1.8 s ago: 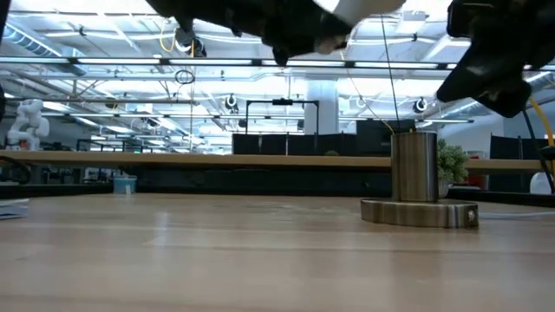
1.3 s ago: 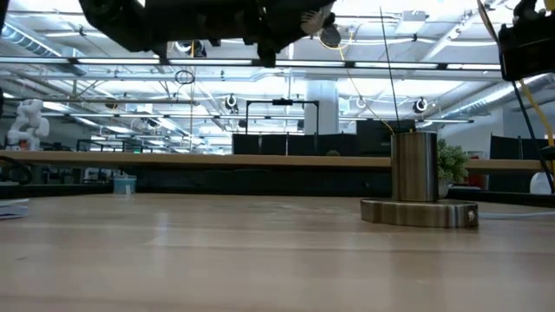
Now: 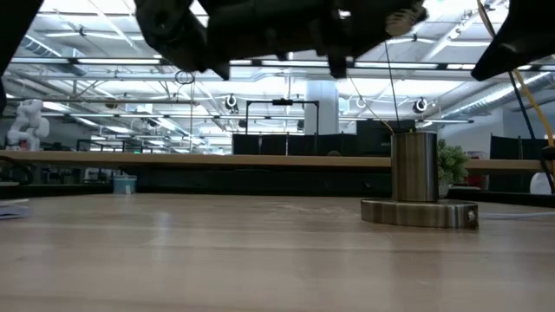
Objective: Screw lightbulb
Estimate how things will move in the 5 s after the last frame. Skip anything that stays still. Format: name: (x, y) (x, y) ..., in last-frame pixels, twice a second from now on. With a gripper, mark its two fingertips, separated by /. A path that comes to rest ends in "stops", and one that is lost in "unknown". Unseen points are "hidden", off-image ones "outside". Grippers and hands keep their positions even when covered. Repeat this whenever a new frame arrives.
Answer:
white light bulb: (409, 3) (418, 4) (427, 6) (434, 9) (418, 15) (372, 21) (319, 29) (249, 38) (245, 31) (307, 33) (369, 35)
brushed metal lamp base: (417, 185) (417, 185) (417, 185) (417, 185) (417, 185) (417, 185) (359, 185) (283, 179) (353, 185) (363, 185) (373, 185)
robot's left gripper: (430, 9)/outside (446, 50)/(455, 32) (443, 53)/(451, 36) (439, 44)/(446, 25) (434, 61)/(442, 44) (376, 66)/(380, 52) (312, 77)/(315, 65) (244, 79)/(245, 68) (245, 71)/(246, 60) (311, 58)/(313, 45) (372, 41)/(377, 25)
robot's right gripper: (473, 77)/(473, 77) (539, 94)/(539, 94) (503, 65)/(503, 65) (480, 44)/(481, 48) (492, 88)/(496, 97) (463, 165)/(468, 167) (369, 198)/(378, 195) (266, 172)/(275, 173) (318, 82)/(325, 87) (432, 26)/(435, 36) (457, 67)/(459, 79)

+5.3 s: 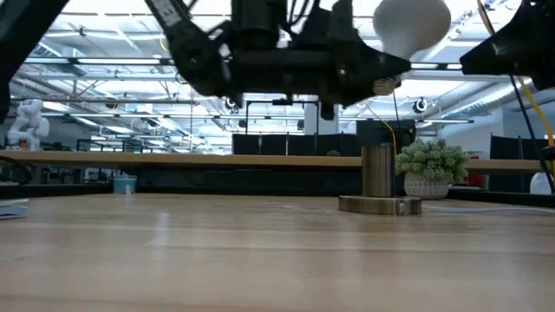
white light bulb: (406, 36) (407, 16) (407, 4) (406, 3) (406, 4) (406, 5) (411, 4) (406, 2) (394, 16) (388, 20) (374, 43)
robot's left gripper: (404, 76)/(411, 63) (418, 47)/(424, 30) (426, 9)/outside (429, 4)/outside (430, 11)/outside (430, 36)/(438, 3) (418, 66)/(414, 22) (369, 102)/(370, 70) (340, 76)/(354, 47) (340, 77)/(354, 47) (339, 80)/(353, 52)
robot's right gripper: (462, 60)/(463, 67) (465, 15)/(462, 22) outside/(424, 6) outside/(406, 4) outside/(396, 8) outside/(391, 8) outside (400, 0)/(401, 21) (388, 33)/(392, 49) (381, 37)/(388, 51) (362, 67)/(369, 78)

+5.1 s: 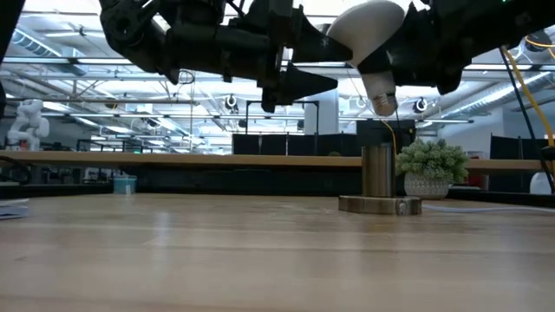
white light bulb: (370, 49) (371, 72) (372, 91) (374, 93) (376, 95) (379, 89) (380, 94) (381, 94) (384, 96) (357, 126) (318, 173)
brushed metal lamp base: (379, 185) (379, 185) (379, 185) (381, 185) (383, 185) (379, 185) (383, 185) (384, 185) (386, 185) (388, 185) (400, 185)
robot's left gripper: (339, 83)/(353, 57) (335, 97)/(349, 77) (343, 108)/(359, 89) (350, 115)/(367, 98) (352, 111)/(368, 94) (356, 98)/(372, 78) (356, 104)/(372, 85) stops
robot's right gripper: (360, 71)/(367, 81) (354, 102)/(363, 106) (362, 114)/(372, 118) (365, 121)/(374, 125) (363, 126)/(372, 130) (365, 131)/(373, 135) (368, 135)/(375, 138) (368, 135)/(375, 139) (379, 138)/(386, 142) (381, 127)/(388, 132) (384, 131)/(389, 135)

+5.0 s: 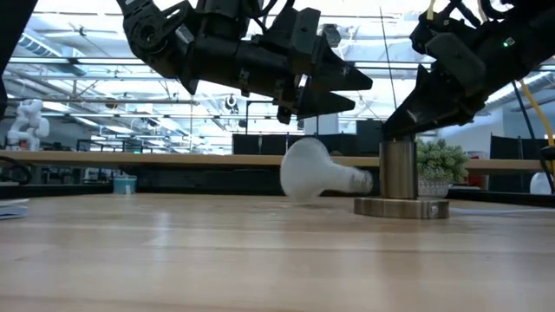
white light bulb: (318, 173) (306, 177) (296, 179) (291, 179) (291, 166) (321, 96) (397, 33) (396, 45) (394, 56) (393, 66) (391, 76)
robot's left gripper: (356, 104)/(372, 85) (338, 86)/(351, 71) (251, 78)/(254, 56) (247, 82)/(251, 62) (247, 83)/(251, 63) (246, 85)/(252, 66) (246, 85)/(252, 65) (292, 97)/(298, 73) (355, 109)/(362, 85) (369, 95)/(372, 72) (368, 97)/(372, 75)
robot's right gripper: (384, 131)/(389, 135) (353, 96)/(358, 104) (315, 146)/(321, 148) (308, 162)/(307, 164) (303, 210)/(302, 206) (331, 109)/(333, 111) (393, 68)/(398, 75) (381, 83)/(384, 93) (379, 79)/(381, 90) (376, 92)/(378, 103) (373, 105)/(376, 116)

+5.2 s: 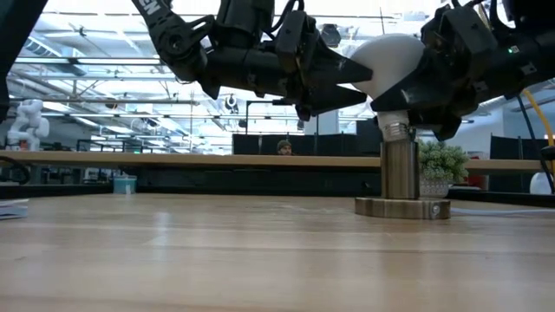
white light bulb: (390, 81) (395, 87) (396, 84) (396, 87) (397, 90) (399, 90) (400, 90) (401, 90) (397, 90) stops
robot's right gripper: (371, 109)/(373, 122) (372, 116)/(374, 127) (374, 119)/(375, 130) (376, 122)/(376, 132) (389, 118)/(387, 130) (391, 117)/(388, 130) (393, 120)/(389, 133) (394, 123)/(391, 135) (395, 122)/(390, 132) (395, 120)/(391, 130) (401, 129)/(397, 138)

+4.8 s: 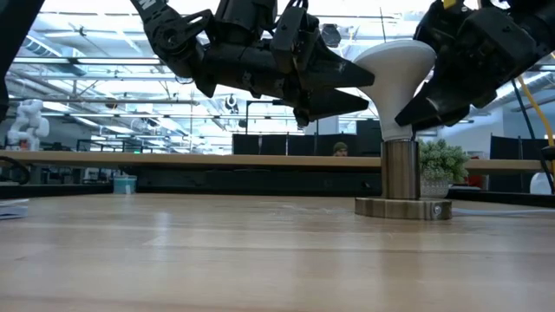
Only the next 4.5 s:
brushed metal lamp base: (402, 185) (402, 185) (402, 185) (387, 185) (388, 185) stops
robot's right gripper: (396, 123)/(393, 132) (408, 136)/(404, 145) (416, 141)/(411, 151) (435, 162)/(431, 169) (442, 164)/(437, 171) (482, 169)/(482, 170) (438, 145)/(438, 145) (413, 123)/(413, 123) (433, 129)/(433, 129) (425, 127)/(425, 127)

